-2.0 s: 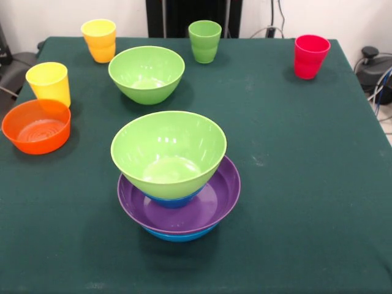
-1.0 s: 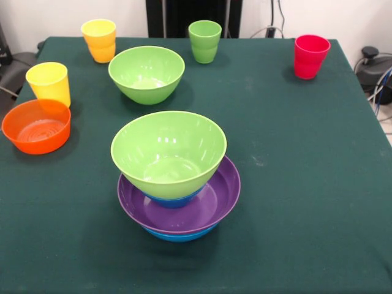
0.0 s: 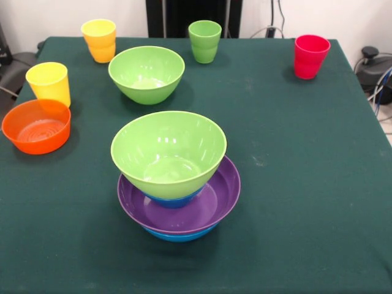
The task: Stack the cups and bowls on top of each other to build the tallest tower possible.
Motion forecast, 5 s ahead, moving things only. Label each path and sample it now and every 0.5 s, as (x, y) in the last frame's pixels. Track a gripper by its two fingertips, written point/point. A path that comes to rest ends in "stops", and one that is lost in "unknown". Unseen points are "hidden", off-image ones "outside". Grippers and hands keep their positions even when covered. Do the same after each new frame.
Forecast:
gripper: outside (21, 25)/outside (45, 84)/(18, 77) (71, 122)/(45, 116) (77, 125)/(51, 119) (73, 121)/(46, 116) (70, 119)/(42, 114) (77, 120)/(50, 115) (82, 118)/(55, 113) (68, 116)/(42, 111) (55, 119)/(30, 113)

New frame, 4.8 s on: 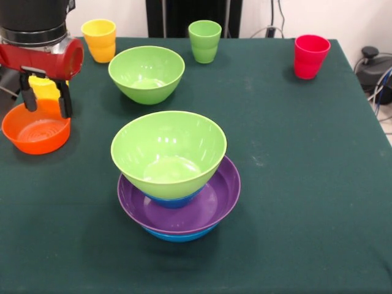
gripper: (63, 116)/(37, 110) (57, 122)/(32, 116) (74, 126)/(50, 121) (88, 122)/(65, 118) (97, 129)/(75, 125) (112, 141)/(91, 137) (105, 136)/(84, 133) (85, 119)/(61, 114) (83, 128)/(60, 124) (98, 150)/(78, 146) (100, 149)/(80, 145)

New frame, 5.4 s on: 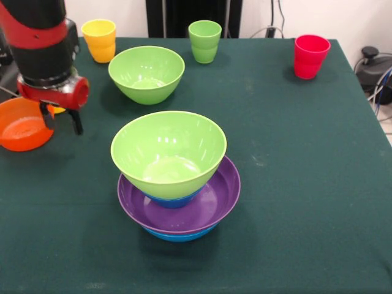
orange bowl: (22, 124) (21, 123) (21, 123) (21, 123) (21, 123) (21, 123) (25, 120) (32, 117) (30, 119) (22, 126) (17, 131)
gripper: (81, 136)/(61, 131) (50, 119)/(29, 113) (45, 115)/(24, 110) (47, 117)/(26, 111) (47, 118)/(28, 112) (48, 118)/(29, 113) (57, 123)/(38, 117) (63, 126)/(45, 121) (64, 127)/(45, 122) (51, 114)/(33, 109) (36, 102)/(18, 96)

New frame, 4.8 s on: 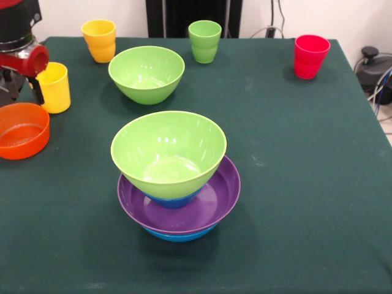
orange bowl: (17, 131) (17, 131) (17, 131) (17, 131) (18, 130) (28, 119) (34, 109) (26, 110) (23, 114) (18, 122) (15, 127)
gripper: (39, 103)/(20, 98) (40, 104)/(22, 99) (55, 112)/(36, 107) (56, 113)/(38, 109) (58, 116)/(40, 111) (72, 122)/(54, 118) (73, 129)/(56, 125) (56, 131)/(53, 130) (52, 132)/(50, 132) (47, 131)/(47, 131) (36, 123)/(36, 123)

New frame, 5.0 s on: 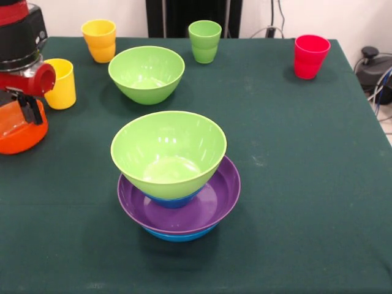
orange bowl: (15, 127) (22, 128) (32, 130) (59, 146) (66, 158) stops
gripper: (35, 122)/(35, 122) (36, 116)/(36, 116) (40, 112)/(40, 112) (57, 115)/(33, 111) (64, 121)/(41, 118) (64, 122)/(41, 118) (55, 122)/(32, 118) (45, 110)/(20, 103) (38, 117)/(13, 106) (25, 131)/(2, 118) (16, 132)/outside

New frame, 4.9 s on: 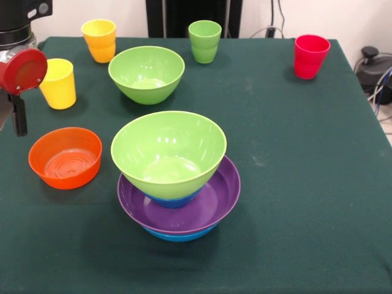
gripper: (19, 133)/outside (22, 137)/(1, 123) (26, 139)/(6, 125) (39, 133)/(18, 119) (43, 122)/(22, 109) (55, 128)/(33, 115) (59, 134)/(38, 121) (60, 137)/(39, 124) (80, 150)/(60, 138) (93, 157)/(74, 146) (94, 157)/(76, 146)

